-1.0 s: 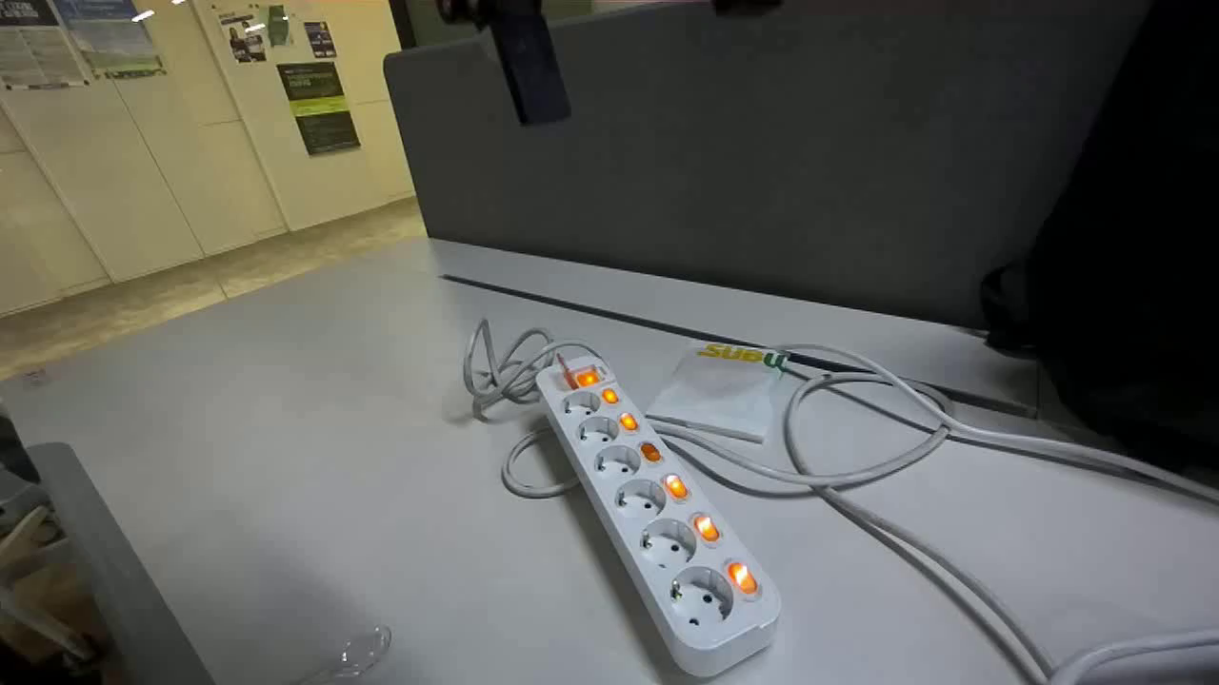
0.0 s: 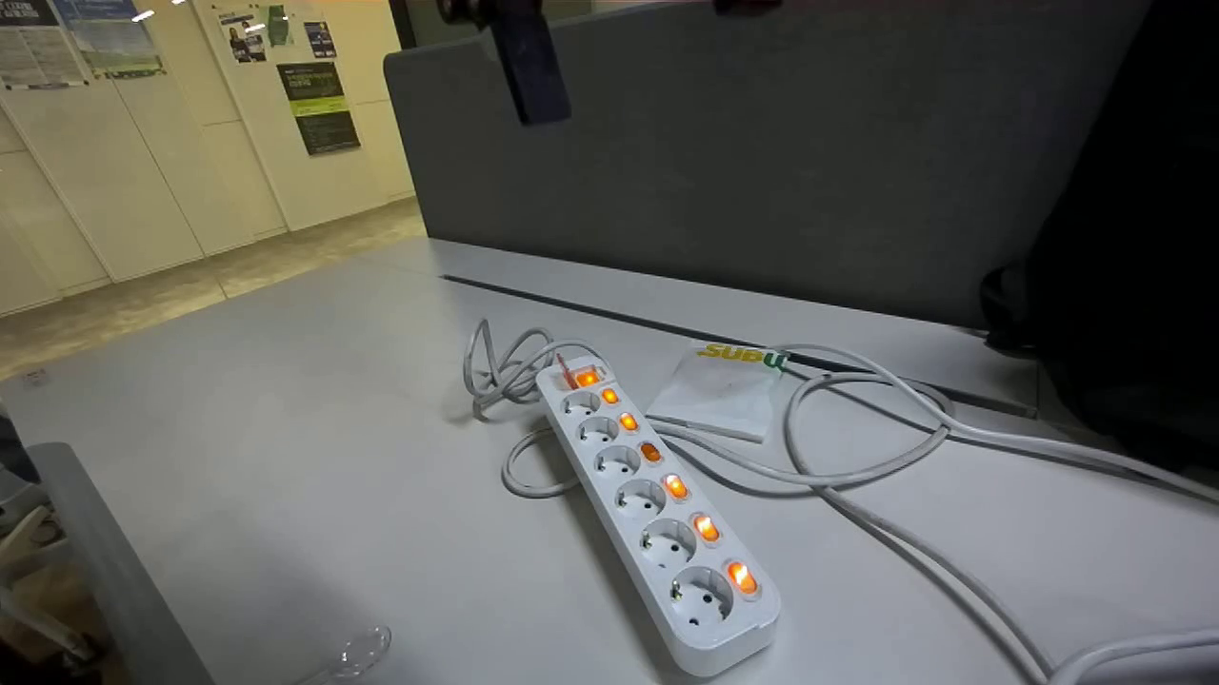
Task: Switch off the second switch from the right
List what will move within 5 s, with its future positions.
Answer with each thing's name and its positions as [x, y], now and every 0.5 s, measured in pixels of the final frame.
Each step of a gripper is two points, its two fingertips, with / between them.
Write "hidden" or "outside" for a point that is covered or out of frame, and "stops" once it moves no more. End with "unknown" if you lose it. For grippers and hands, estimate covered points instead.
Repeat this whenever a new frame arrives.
black robot gripper: [547, 120]/[749, 10] [582, 173]/[758, 106] [654, 326]/[731, 329] [689, 410]/[701, 413] [713, 443]/[724, 447] [713, 465]/[722, 472] [708, 512]/[715, 520] [701, 515]/[708, 522] stops

